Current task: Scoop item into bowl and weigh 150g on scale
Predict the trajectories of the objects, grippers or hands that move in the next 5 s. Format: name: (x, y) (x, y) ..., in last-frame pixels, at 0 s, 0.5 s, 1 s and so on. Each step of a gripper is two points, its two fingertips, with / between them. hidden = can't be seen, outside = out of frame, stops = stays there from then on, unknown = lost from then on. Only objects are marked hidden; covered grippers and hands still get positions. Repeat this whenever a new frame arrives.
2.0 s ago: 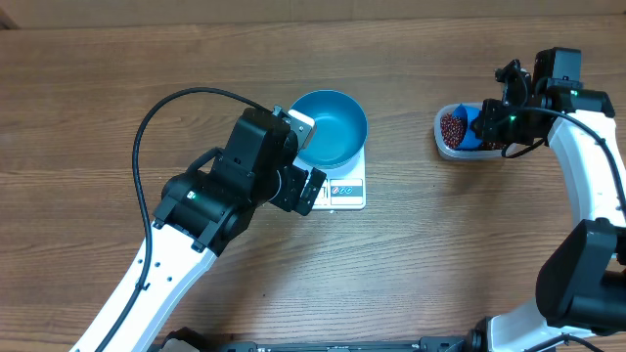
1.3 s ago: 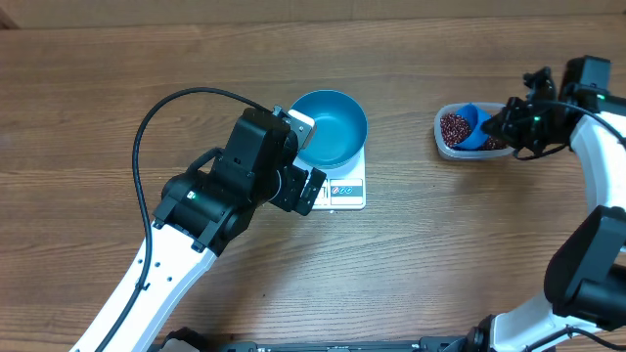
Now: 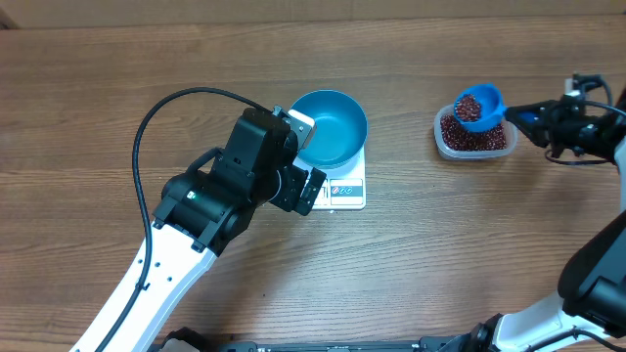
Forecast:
blue measuring scoop: (483, 109) (429, 67) (369, 74) (349, 90) (344, 103) (344, 97) (342, 89) (341, 82) (353, 71) (399, 31) hidden
robot's right gripper: (503, 115)/(503, 115) (448, 72)/(448, 72) (389, 78)/(389, 78) (369, 100)/(369, 100) (359, 106)/(359, 106) (359, 106)/(359, 106) (359, 94)/(359, 94) (357, 96)/(357, 96) (363, 82)/(363, 82) (430, 54)/(430, 54) (491, 59)/(491, 59)

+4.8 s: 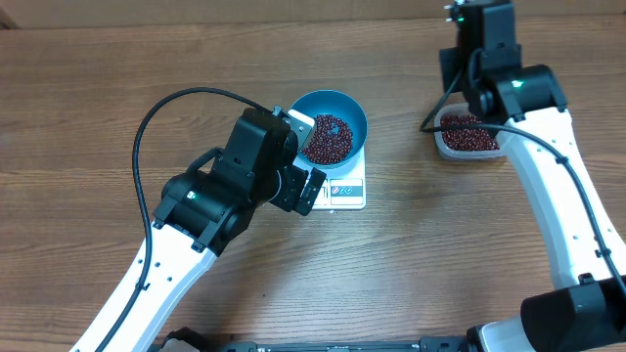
blue measuring scoop: hidden hidden hidden (494, 127) (481, 135) (471, 135) (473, 129) (487, 127) (497, 115) (494, 91) (438, 76)
robot's right gripper: (473, 57)/(473, 57) (495, 81)/(495, 81) (485, 114)/(485, 114) (494, 119)/(494, 119) (481, 139)/(481, 139) (460, 131)/(460, 131) (473, 123)/(473, 123) (500, 124)/(500, 124) (518, 117)/(518, 117) (522, 97)/(522, 97) (460, 77)/(460, 77)

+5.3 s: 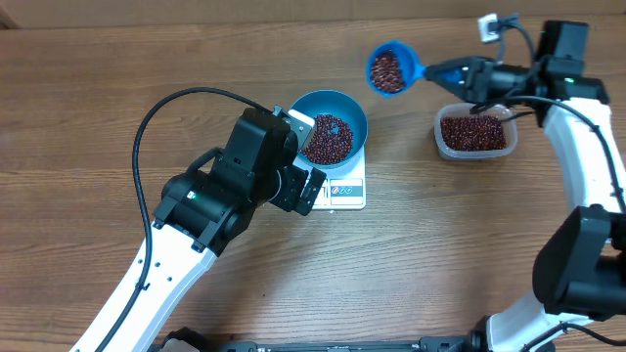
blue measuring scoop: (397, 68) (348, 85) (346, 87) (344, 89) (345, 89) (347, 85) (349, 77) (381, 34) (503, 17) (552, 66) (528, 89)
robot's right gripper: (423, 74)/(423, 74) (371, 88)/(371, 88) (358, 103)/(358, 103) (358, 99)/(358, 99) (360, 101)/(360, 101) (362, 98)/(362, 98) (366, 92)/(366, 92) (398, 56)/(398, 56) (484, 39)/(484, 39) (529, 82)/(529, 82) (512, 93)/(512, 93)

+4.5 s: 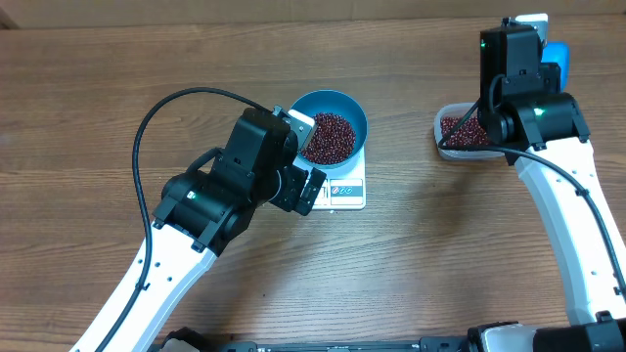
blue measuring scoop: (552, 66) (528, 89) (503, 112) (479, 135) (475, 135) (471, 136) (464, 133) (468, 130) (477, 128) (486, 122) (485, 111)
robot's right gripper: (529, 82)/(529, 82) (512, 93)/(512, 93) (491, 112)/(491, 112) (480, 125)/(480, 125) (480, 124)/(480, 124) (467, 126)/(467, 126) (453, 125)/(453, 125) (471, 123)/(471, 123) (491, 123)/(491, 123) (510, 120)/(510, 120) (508, 111)/(508, 111)

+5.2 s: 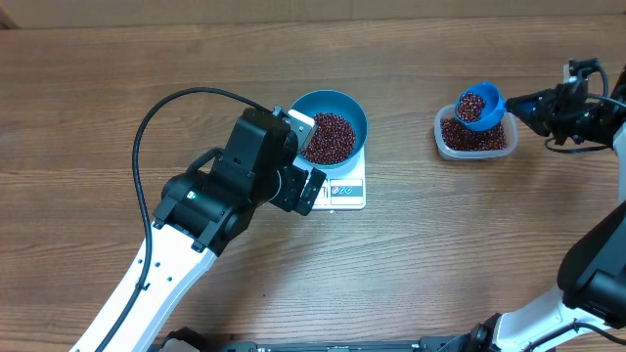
blue measuring scoop: (484, 107) (444, 81) (398, 88) (349, 102) (339, 94) (343, 90) (343, 92) stops
robot's right gripper: (507, 107)/(507, 107) (471, 82)/(471, 82) (400, 91)/(400, 91) (358, 108)/(358, 108) (352, 100)/(352, 100) (354, 99)/(354, 99) (355, 102)/(355, 102) stops

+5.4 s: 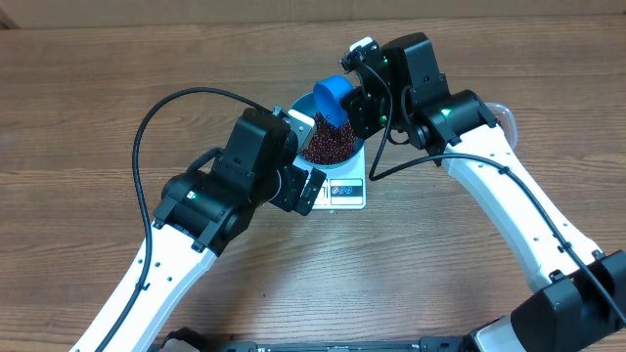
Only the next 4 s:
blue measuring scoop: (335, 100) (335, 98) (337, 94) (398, 74) (463, 53) (475, 76) hidden hidden (472, 136)
robot's right gripper: (347, 105)/(347, 105) (347, 103)/(347, 103) (351, 102)/(351, 102) (368, 86)/(368, 86) (446, 67)/(446, 67) (484, 91)/(484, 91) (471, 106)/(471, 106) (472, 120)/(472, 120) (469, 126)/(469, 126)

